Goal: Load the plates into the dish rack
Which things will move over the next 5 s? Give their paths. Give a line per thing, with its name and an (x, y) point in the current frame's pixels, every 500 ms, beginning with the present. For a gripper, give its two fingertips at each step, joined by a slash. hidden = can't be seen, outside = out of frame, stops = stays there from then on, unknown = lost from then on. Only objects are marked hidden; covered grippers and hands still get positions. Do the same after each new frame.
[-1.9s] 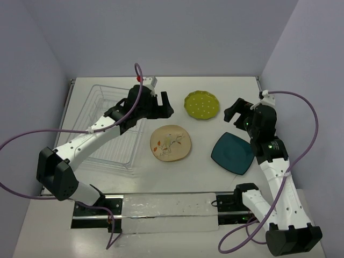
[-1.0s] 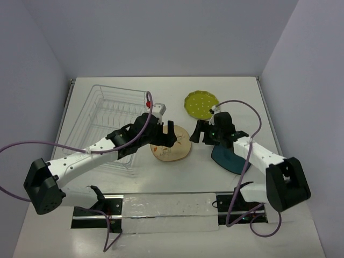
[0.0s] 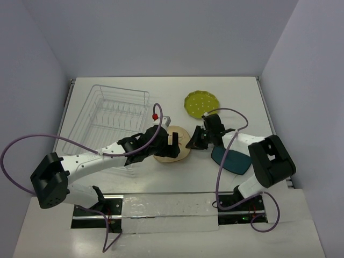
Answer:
beige floral plate: (171, 144) (180, 145) (182, 146) (185, 146) (188, 146) (189, 146) (188, 146) (186, 147) (189, 139) (192, 130) (191, 119)
robot's left gripper: (162, 148)/(179, 151) (165, 159)/(182, 160) (180, 171)/(196, 182) (171, 166)/(188, 167) (172, 169)/(186, 162) (177, 173)/(188, 161) (177, 169)/(185, 155) (182, 167)/(185, 161) (184, 162)/(186, 160) (179, 147)/(181, 147) (178, 113)/(179, 113)
robot's right gripper: (187, 146)/(188, 147) (195, 149)/(195, 150) (198, 149)/(199, 150) (200, 151)/(200, 151) (202, 152)/(203, 153) (204, 153)/(204, 154) (201, 155)/(202, 156) (199, 157)/(199, 158) (200, 159)/(201, 160) (199, 148)/(208, 157) (208, 135)/(220, 141)

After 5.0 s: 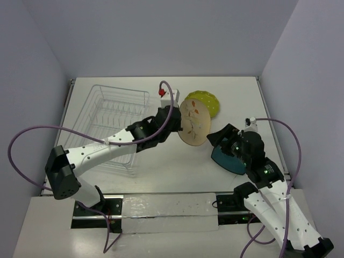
beige floral plate: (194, 122) (146, 86) (97, 87) (87, 90) (89, 96) (92, 101) (93, 105) (94, 108) (94, 109) (95, 107) (99, 109)
robot's left gripper: (179, 117)/(180, 117) (138, 71)/(139, 71) (81, 69)/(82, 70) (74, 75)/(75, 75) (78, 81)/(79, 81) (83, 83)/(84, 84) (86, 88)/(87, 89) (86, 92)/(91, 95) (80, 89)/(93, 98) (74, 74)/(95, 84) (114, 51)/(132, 54)
robot's right gripper: (208, 135)/(219, 142) (212, 125)/(227, 132) (208, 124)/(222, 131) (205, 122)/(220, 128) (206, 118)/(222, 124) (205, 117)/(220, 123) (204, 118)/(219, 123) (204, 117)/(219, 122) (205, 117)/(220, 122) (205, 116)/(221, 122) (210, 109)/(225, 117)

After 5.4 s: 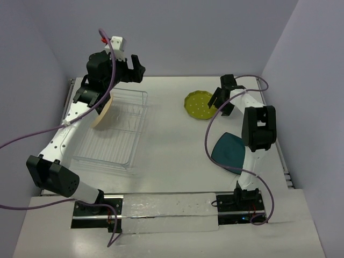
green dotted plate: (202, 105) (199, 104) (194, 113) (190, 124) (188, 129) (187, 133) (187, 132) (187, 130) (188, 109) (145, 94) (124, 95)
robot's left gripper: (125, 65)/(144, 68) (154, 82)/(171, 89) (161, 103)/(177, 101) (170, 132)/(185, 126) (170, 143)/(183, 133) (176, 146)/(185, 136) (179, 140)/(181, 137) (178, 136)/(180, 134) (175, 106)/(179, 107) (134, 88)/(138, 89) (113, 86)/(117, 87)
robot's right gripper: (210, 108)/(222, 115) (212, 112)/(215, 114) (208, 122)/(208, 122) (203, 133)/(203, 133) (203, 136)/(203, 136) (200, 142)/(200, 142) (200, 142)/(200, 142) (197, 128)/(209, 138) (209, 117)/(223, 125) (222, 119)/(238, 129) (224, 121)/(240, 130)

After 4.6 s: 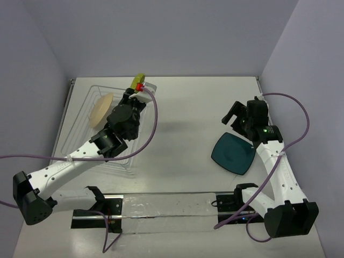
green dotted plate: (134, 91) (122, 96) hidden hidden hidden hidden hidden hidden (118, 113) stops
teal square plate: (233, 153) (233, 153) (233, 153) (233, 153) (233, 153) (233, 153) (233, 153) (233, 153) (233, 153) (233, 153) (226, 149)
robot's left gripper: (128, 88)/(132, 90) (114, 86)/(118, 88) (118, 91)/(121, 93) (118, 91)/(121, 93) (118, 97)/(120, 99) (115, 104)/(119, 106) (111, 102)/(122, 108) (119, 102)/(134, 110) (113, 83)/(135, 89) (158, 88)/(175, 93) (185, 117)/(199, 122)
robot's right gripper: (223, 119)/(239, 129) (224, 121)/(240, 130) (227, 122)/(243, 132) (228, 122)/(243, 132) (227, 125)/(243, 135) (227, 125)/(243, 134) (226, 125)/(242, 134) (223, 124)/(239, 133) (227, 123)/(242, 133) (246, 145)/(255, 161) (238, 142)/(247, 157)

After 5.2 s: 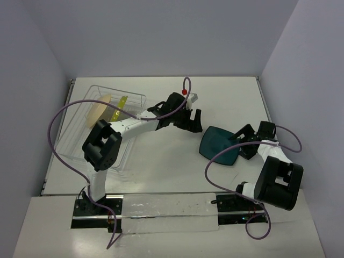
teal square plate: (220, 146) (217, 144) (217, 143) (217, 141) (216, 137) (215, 134) (214, 134) (202, 127) (177, 107) hidden hidden
robot's left gripper: (188, 126)/(202, 130) (186, 147)/(199, 148) (196, 150)/(207, 150) (201, 148)/(209, 148) (207, 145)/(211, 145) (205, 143)/(207, 143) (202, 133)/(203, 133) (191, 126)/(192, 126) (166, 97)/(166, 97) (144, 78)/(144, 78) (130, 87)/(130, 87)
robot's right gripper: (230, 139)/(238, 152) (224, 139)/(233, 152) (223, 139)/(232, 152) (223, 141)/(231, 151) (221, 142)/(228, 150) (219, 140)/(227, 149) (220, 144)/(232, 154) (223, 141)/(235, 151) (224, 139)/(237, 148) (227, 139)/(240, 149) (227, 142)/(240, 152)

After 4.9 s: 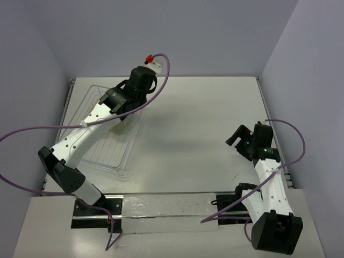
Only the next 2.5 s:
teal square plate: hidden (132, 112) (132, 115) (132, 119) (134, 118) (135, 119)
robot's left gripper: (131, 86)/(131, 86) (130, 102)/(130, 102) (128, 104)/(129, 104) (130, 108)/(132, 109) (128, 103)/(143, 113) (134, 93)/(155, 100)

